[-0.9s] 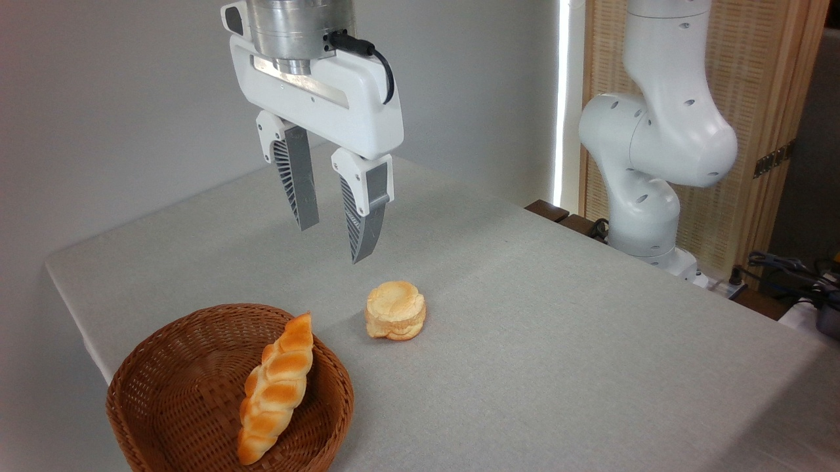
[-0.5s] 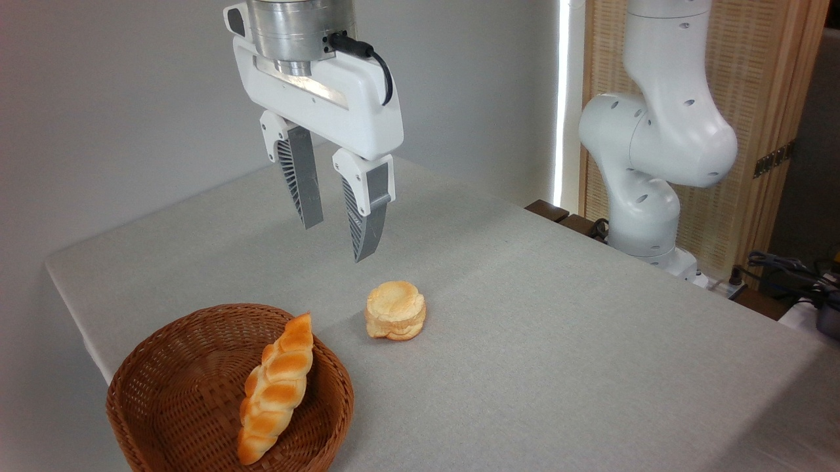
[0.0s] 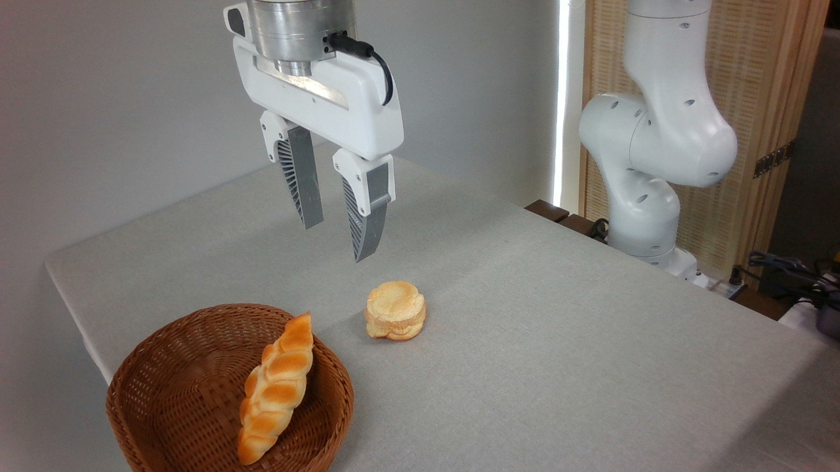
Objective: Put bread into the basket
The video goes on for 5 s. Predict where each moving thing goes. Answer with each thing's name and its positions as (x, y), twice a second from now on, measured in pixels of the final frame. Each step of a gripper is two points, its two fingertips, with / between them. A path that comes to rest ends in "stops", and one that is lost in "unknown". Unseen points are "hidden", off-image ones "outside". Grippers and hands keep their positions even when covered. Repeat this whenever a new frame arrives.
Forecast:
round puff bread: (395, 311) (395, 311) (395, 311) (395, 311) (395, 311) (395, 311) (395, 311) (394, 307) (393, 301) (394, 301) (379, 294)
robot gripper: (314, 226)/(364, 258) (314, 226)/(364, 258) (314, 226)/(364, 258) (332, 233)/(378, 265) (351, 241)/(392, 271) (366, 260)/(403, 291) (372, 288)/(407, 319) (373, 296)/(403, 326) (373, 296)/(398, 323) (375, 300)/(397, 322) (359, 294)/(379, 315)

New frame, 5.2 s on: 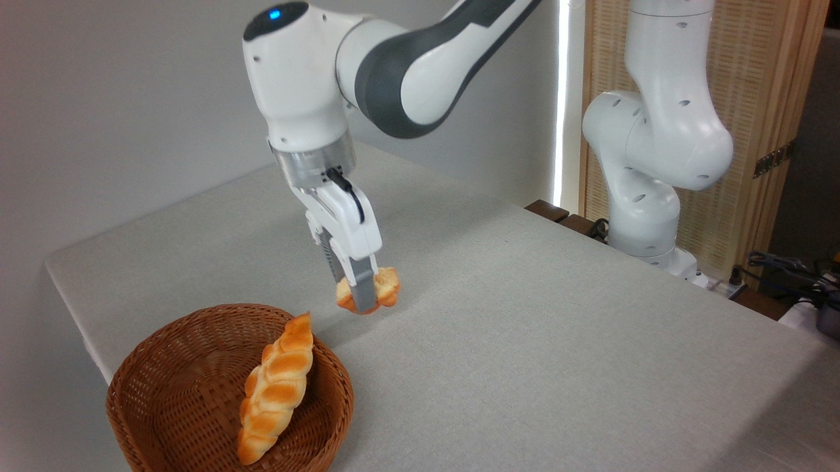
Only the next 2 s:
round puff bread: (367, 290) (285, 278) (231, 291) (234, 308) (241, 341)
robot gripper: (348, 290)/(367, 311) (263, 272)/(279, 297) (206, 282)/(224, 312) (206, 278)/(233, 315) (228, 257)/(262, 295)

